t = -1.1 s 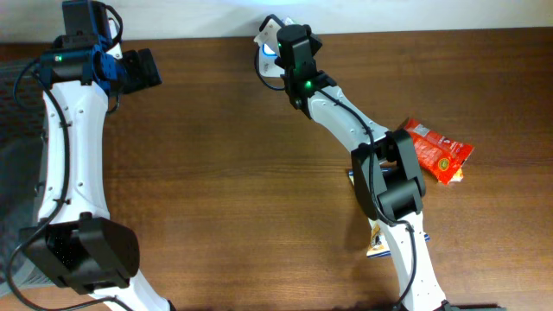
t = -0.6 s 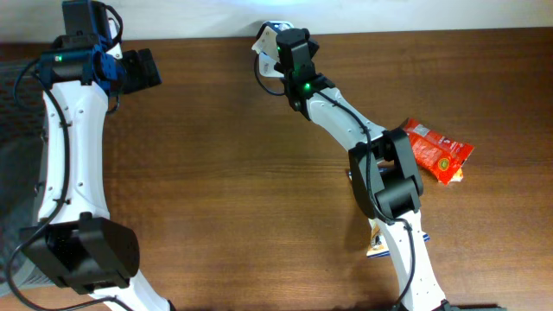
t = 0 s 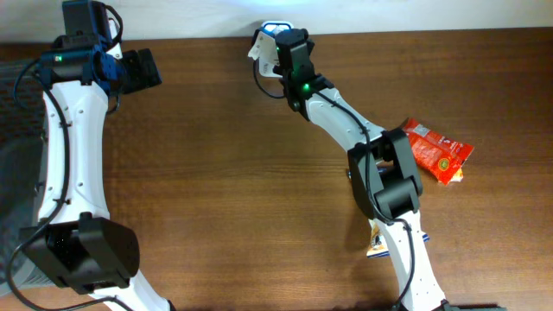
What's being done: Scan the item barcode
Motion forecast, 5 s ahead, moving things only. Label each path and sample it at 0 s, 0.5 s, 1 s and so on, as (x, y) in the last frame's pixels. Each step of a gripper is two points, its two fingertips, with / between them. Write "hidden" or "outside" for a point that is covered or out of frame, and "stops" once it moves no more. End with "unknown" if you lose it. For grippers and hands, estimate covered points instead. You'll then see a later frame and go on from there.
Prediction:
small teal packet: hidden hidden hidden (421, 164) (431, 187) (435, 196) stops
robot's right gripper: (288, 37)/(288, 37) (275, 47)/(275, 46) (382, 120)/(382, 120) (417, 170)/(432, 168) (366, 135)/(409, 124) (366, 131)/(418, 113) (386, 106)/(439, 94) (387, 180)/(438, 166) (378, 195)/(423, 181) stops

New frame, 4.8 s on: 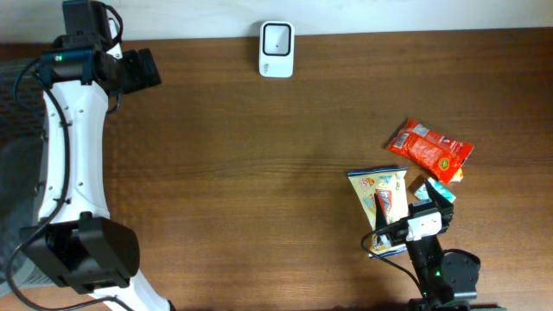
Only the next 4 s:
robot's left gripper: (106, 87)/(151, 73) (108, 93)/(155, 83) (100, 111)/(154, 109) (130, 184)/(180, 187) (133, 195)/(182, 199) stops

